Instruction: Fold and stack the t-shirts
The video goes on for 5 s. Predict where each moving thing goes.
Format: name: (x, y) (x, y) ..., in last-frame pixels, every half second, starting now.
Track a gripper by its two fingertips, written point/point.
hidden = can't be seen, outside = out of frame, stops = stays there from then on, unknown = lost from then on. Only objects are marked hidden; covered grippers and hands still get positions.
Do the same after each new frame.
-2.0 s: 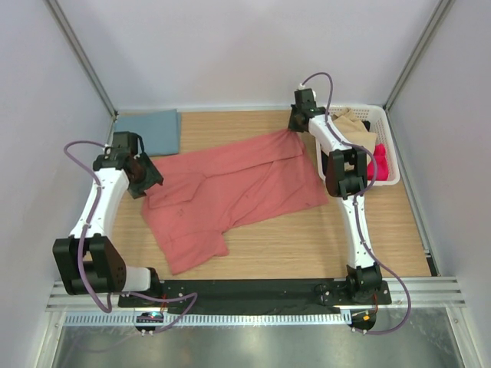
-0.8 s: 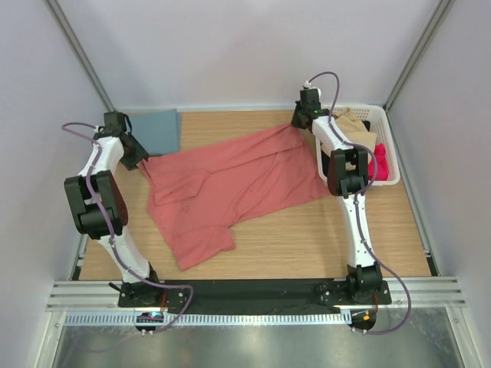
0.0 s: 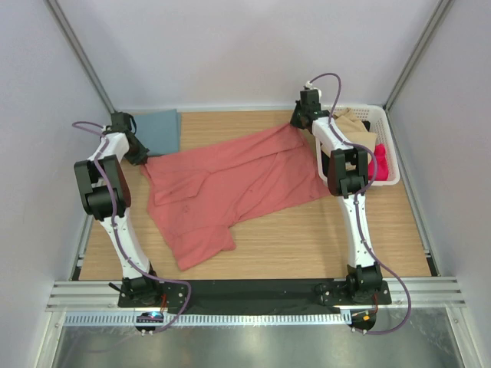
salmon-red t-shirt: (229, 187) (229, 187) (227, 180) (227, 180) (227, 180) (227, 180) (226, 191) (225, 198) (222, 201) (218, 205) (211, 208)
robot's left gripper: (145, 162)/(145, 162) (140, 163)/(140, 163) (137, 159)/(137, 159) (125, 171)/(141, 155) (158, 180)/(177, 168) (172, 220)/(192, 209) (149, 202)/(172, 190) (134, 201)/(154, 186) (156, 196)/(172, 185) (146, 220)/(163, 206) (134, 221)/(150, 206)
robot's right gripper: (292, 123)/(292, 123) (297, 120)/(297, 120) (295, 112)/(295, 112) (292, 115)/(300, 118) (275, 117)/(288, 120) (254, 194)/(269, 191) (244, 223)/(261, 220) (232, 215)/(249, 214) (265, 158)/(282, 160) (274, 160)/(292, 161) (273, 158)/(284, 158)

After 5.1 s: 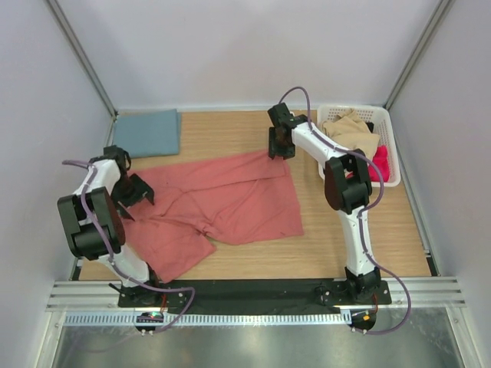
salmon-red t-shirt: (210, 208) (210, 208) (212, 206) (223, 195) (230, 187) (230, 187) (230, 187) (230, 187) (231, 182) (233, 178) (233, 176)
robot's left gripper: (135, 219)/(152, 204) (129, 190)/(147, 176) (133, 189)/(151, 174) (146, 189)/(164, 175) (154, 207)/(173, 194) (154, 234)/(171, 219) (156, 223)/(174, 208) (151, 211)/(170, 197) (149, 206)/(168, 192) (158, 206)/(176, 193) (164, 221)/(179, 208)
robot's right gripper: (274, 158)/(284, 158) (276, 152)/(283, 153) (277, 149)/(279, 150) (293, 131)/(293, 131) (285, 118)/(300, 120) (236, 164)/(252, 162) (238, 240)/(255, 234) (226, 244)/(239, 238) (217, 215)/(217, 215) (216, 171)/(224, 177) (235, 195)/(248, 196)

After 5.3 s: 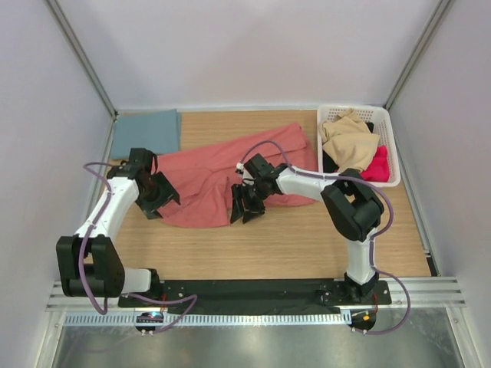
robot's left gripper: (163, 216)/(178, 203) (157, 209)/(175, 198) (168, 212)/(186, 202) (188, 216)/(196, 214) (191, 215)/(199, 214) (189, 215)/(197, 214) (190, 215)/(191, 215) (171, 227)/(171, 227) (170, 223)/(170, 223) (173, 220)/(173, 220) (173, 219)/(173, 219)
robot's right gripper: (232, 220)/(243, 221) (212, 217)/(212, 217) (198, 181)/(206, 184) (261, 178)/(272, 181) (270, 191)/(281, 193) (272, 190)/(282, 192) (273, 191)/(283, 194) (281, 193)/(291, 195) (313, 206)/(322, 206) (323, 201)/(332, 207) (321, 209)/(328, 214)

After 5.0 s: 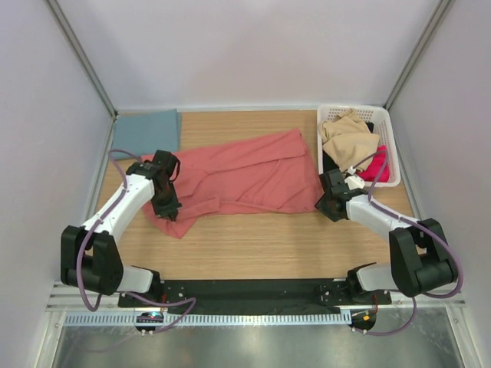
salmon-red t-shirt: (232, 180) (232, 180) (232, 180) (232, 178) (231, 174) (229, 172) stops
robot's left gripper: (173, 219)/(173, 219) (171, 219)/(171, 219) (165, 212)/(166, 211) (166, 190)/(166, 190) (162, 162)/(162, 162) (157, 148)/(157, 148) (158, 143)/(159, 143) (159, 141)/(159, 141) (160, 140)/(160, 140) (164, 139)/(164, 139) (161, 141)/(168, 140)
robot's right gripper: (321, 208)/(328, 214) (319, 205)/(325, 210) (324, 210)/(324, 210) (318, 189)/(318, 189) (309, 169)/(309, 169) (309, 163)/(309, 163) (309, 158)/(309, 158) (309, 157)/(309, 157) (309, 156)/(309, 156) (309, 156)/(309, 156) (304, 153)/(309, 154)

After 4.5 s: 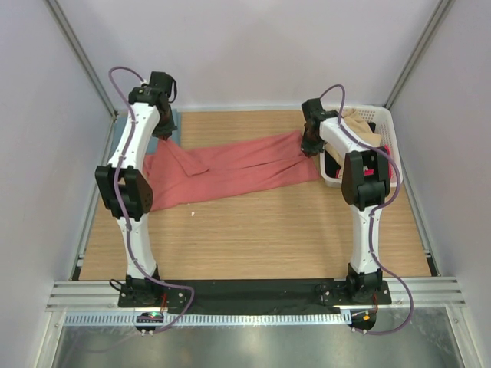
robot's left gripper: (165, 138)/(165, 138) (156, 138)/(170, 136) (142, 167)/(154, 164) (147, 199)/(150, 198) (146, 214)/(149, 212) (156, 172)/(165, 162) (186, 174)/(192, 164) (188, 175)/(193, 167) (191, 168)/(191, 167) (191, 174)/(192, 174) (179, 186)/(192, 175)
robot's right gripper: (308, 156)/(309, 156) (304, 151)/(310, 152) (274, 144)/(286, 146) (233, 174)/(237, 174) (261, 179)/(263, 180) (260, 168)/(268, 169) (271, 167)/(279, 169) (277, 168)/(285, 169) (277, 168)/(285, 169) (278, 170)/(286, 171) (277, 172)/(285, 173)

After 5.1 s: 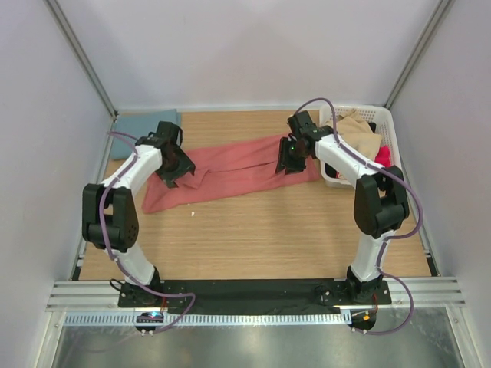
robot's left gripper: (178, 185)/(191, 174) (143, 169)/(152, 158) (149, 167)/(155, 158) (151, 164)/(158, 155) (155, 167)/(161, 160) (160, 169)/(162, 166) (156, 167)/(159, 163) (156, 179)/(163, 169) (156, 186)/(164, 175) (157, 169)/(159, 167) (155, 175)/(161, 166)
robot's right gripper: (276, 172)/(284, 173) (215, 176)/(224, 180) (203, 174)/(211, 180) (197, 177)/(205, 183) (194, 179)/(201, 183) (195, 181)/(196, 181) (193, 178)/(193, 178) (198, 182)/(199, 183) (197, 182)/(201, 186) (199, 179)/(199, 179) (205, 172)/(205, 172)

